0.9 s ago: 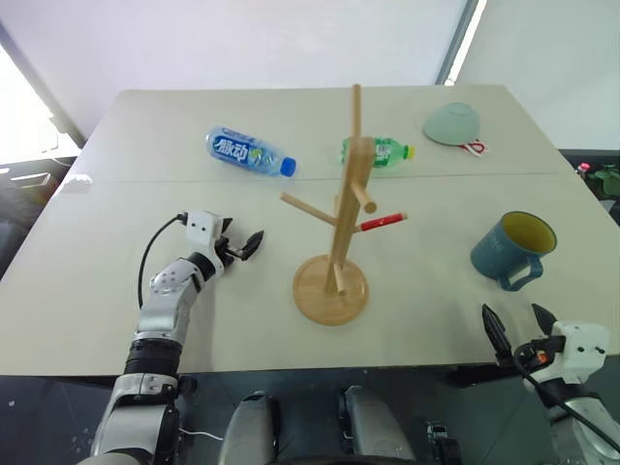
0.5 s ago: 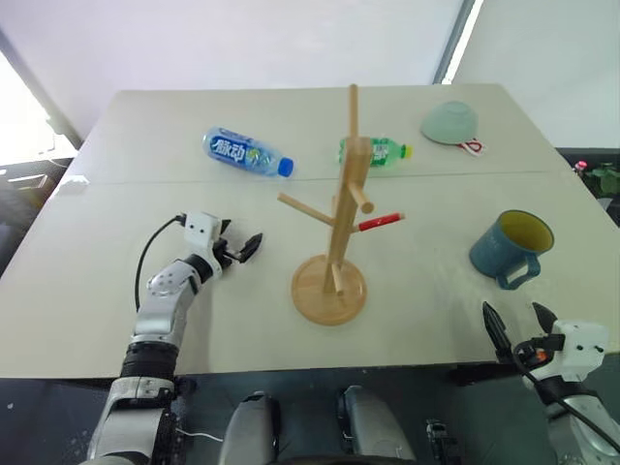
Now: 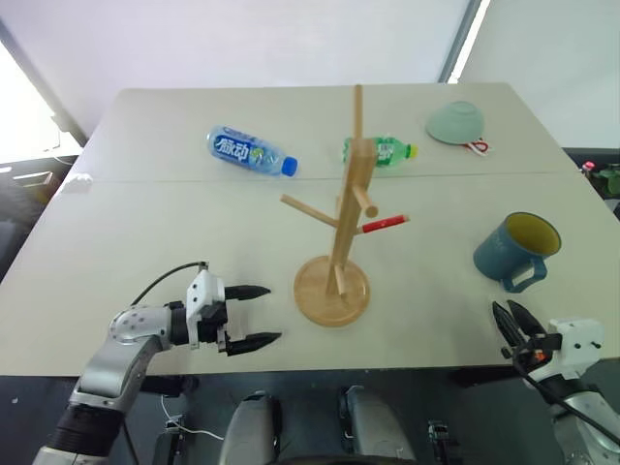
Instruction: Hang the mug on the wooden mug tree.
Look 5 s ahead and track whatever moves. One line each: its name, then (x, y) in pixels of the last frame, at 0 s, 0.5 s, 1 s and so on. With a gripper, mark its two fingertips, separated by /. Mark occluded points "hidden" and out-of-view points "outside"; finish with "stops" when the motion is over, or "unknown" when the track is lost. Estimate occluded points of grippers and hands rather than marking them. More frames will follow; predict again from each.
blue mug with yellow interior: (512, 249) (515, 248) (522, 248) (521, 246) (520, 245) (513, 245) (474, 249) (434, 253) (405, 256) (392, 262) (387, 265)
left gripper: (271, 291)/(282, 333) (307, 305)/(309, 361) (318, 296)/(323, 353) (317, 289)/(326, 343) (317, 286)/(328, 339) (315, 281)/(327, 334) (303, 268)/(316, 317) (292, 254)/(305, 301) (282, 242)/(295, 290) (281, 235)/(294, 285) (278, 229)/(294, 277)
right gripper: (493, 301)/(508, 300) (501, 284)/(509, 283) (530, 280)/(537, 280) (533, 284)/(567, 287) (529, 275)/(556, 279) (521, 264)/(529, 264) (478, 240)/(484, 237) (435, 216)/(438, 210) (397, 206)/(398, 199) (386, 218)/(385, 206) (407, 214)/(415, 174)

